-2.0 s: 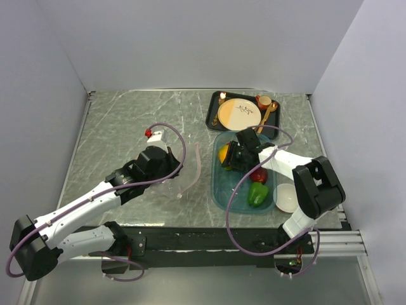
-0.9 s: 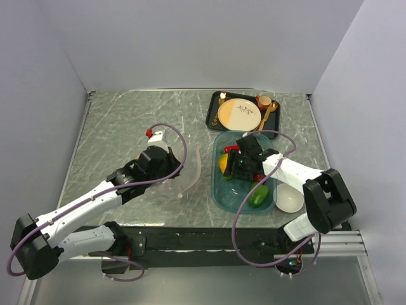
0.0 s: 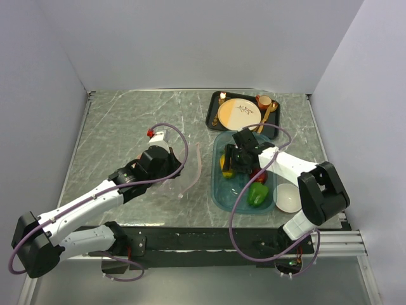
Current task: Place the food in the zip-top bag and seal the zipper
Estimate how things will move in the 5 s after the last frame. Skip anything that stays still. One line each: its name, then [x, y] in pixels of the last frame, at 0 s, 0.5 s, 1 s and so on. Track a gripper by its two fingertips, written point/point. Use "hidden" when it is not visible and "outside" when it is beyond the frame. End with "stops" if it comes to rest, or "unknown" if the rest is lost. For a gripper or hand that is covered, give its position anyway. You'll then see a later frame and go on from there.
yellow-orange mango: [227, 165] [227, 165] [227, 163] [226, 158] [213, 162] [200, 167] [194, 163] [163, 179] stops
robot's right gripper: [223, 170]/[237, 172] [225, 171]/[233, 172] [226, 170]/[235, 171] [223, 166]/[231, 167] [214, 171]/[222, 172] [203, 174]/[210, 174] [195, 171]/[203, 171] [193, 167]/[206, 168] [220, 160]/[239, 165] [250, 170]/[268, 178] [252, 173]/[271, 179]

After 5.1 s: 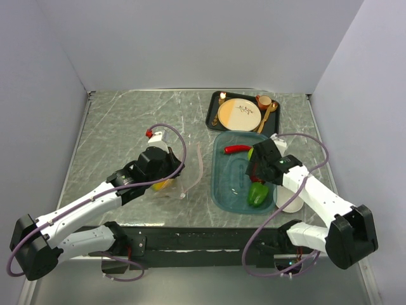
dark red apple: [258, 175] [258, 175] hidden [257, 168] [252, 168] [248, 168] [243, 168] [238, 168] [232, 168] [226, 167] [220, 166]
green apple: [257, 154] [256, 154] [252, 151] [251, 151] [249, 151] [247, 151] [245, 151] stops
red chili pepper: [237, 149] [237, 150] [233, 152] [232, 152] [230, 152] [229, 152] [227, 152] stops
robot's right gripper: [251, 172]/[270, 179] [251, 172]/[267, 178] [243, 171]/[251, 174] [247, 165]/[265, 172] [252, 166]/[271, 171] [251, 165]/[266, 169] [241, 166]/[255, 169] [234, 169]/[246, 172] [228, 169]/[244, 172] [229, 171]/[246, 174] [227, 163]/[245, 167]

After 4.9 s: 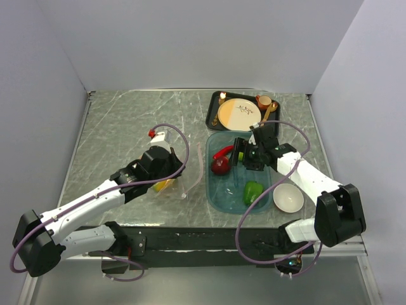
dark red apple: [220, 166] [220, 166] [220, 166] [220, 166] [221, 165] [219, 161] [207, 161] [190, 168] [180, 173] [179, 170] [177, 167]
robot's left gripper: [184, 166]/[184, 166] [184, 166]/[184, 166] [184, 166]/[184, 166] [183, 165]/[183, 165] [183, 165]/[183, 165] [183, 166]/[183, 166] [184, 166]/[184, 166] [183, 166]/[183, 166] [183, 165]/[183, 165] [176, 150]/[176, 150] [170, 152]/[170, 152]
robot's right gripper: [228, 164]/[245, 168] [215, 163]/[232, 169] [216, 160]/[234, 167] [219, 163]/[228, 167] [219, 163]/[231, 167] [221, 157]/[233, 161] [206, 161]/[217, 162] [193, 167]/[205, 167] [195, 162]/[215, 161] [226, 155]/[246, 160] [233, 158]/[253, 164]

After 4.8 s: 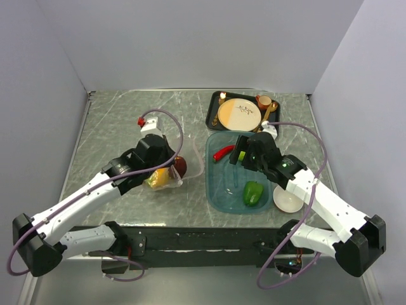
green bell pepper: [253, 193] [253, 193] [253, 193] [254, 194] [249, 191] [241, 184] [230, 176] [217, 167] [201, 171] [189, 171] [177, 174]
robot's left gripper: [174, 153]/[174, 153] [171, 151]/[171, 151] [179, 158]/[179, 158] [182, 159]/[182, 159] [182, 160]/[182, 160] [183, 160]/[183, 160] [183, 160]/[183, 160] [185, 161]/[185, 161] [184, 161]/[184, 161] [180, 160]/[180, 160] [175, 151]/[175, 151]
robot's right gripper: [231, 156]/[252, 162] [238, 159]/[258, 166] [246, 166]/[266, 174] [246, 184]/[266, 192] [244, 183]/[258, 189] [237, 177]/[250, 183] [234, 171]/[246, 176] [217, 161]/[229, 164] [199, 165]/[211, 167] [186, 159]/[203, 159] [197, 153]/[217, 153]

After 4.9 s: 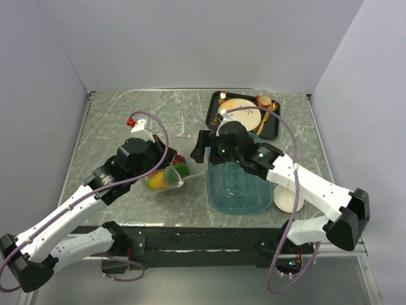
robot's left gripper: [175, 151]/[175, 151] [181, 157]/[181, 157] [182, 157]/[182, 157] [181, 157]/[181, 157] stops
robot's right gripper: [192, 154]/[213, 154] [232, 150]/[253, 156] [236, 151]/[256, 157] [233, 148]/[252, 154] [238, 153]/[245, 155] [233, 149]/[253, 154] [232, 148]/[252, 153] [234, 149]/[247, 152] [239, 160]/[246, 161] [238, 149]/[258, 154] [237, 150]/[257, 154]

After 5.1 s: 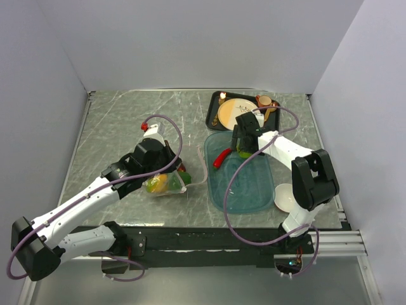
green apple: [245, 150] [244, 150] [244, 150] [240, 149] [214, 160] [201, 170] [199, 172] [197, 171] [190, 166] [186, 164] [186, 164]
robot's right gripper: [237, 149]/[257, 152] [238, 148]/[257, 152] [238, 149]/[255, 153] [234, 148]/[251, 153] [204, 163]/[220, 163] [191, 166]/[209, 166] [200, 159]/[219, 159] [214, 172]/[214, 172] [199, 171]/[200, 171] [194, 162]/[207, 162] [204, 173]/[215, 174]

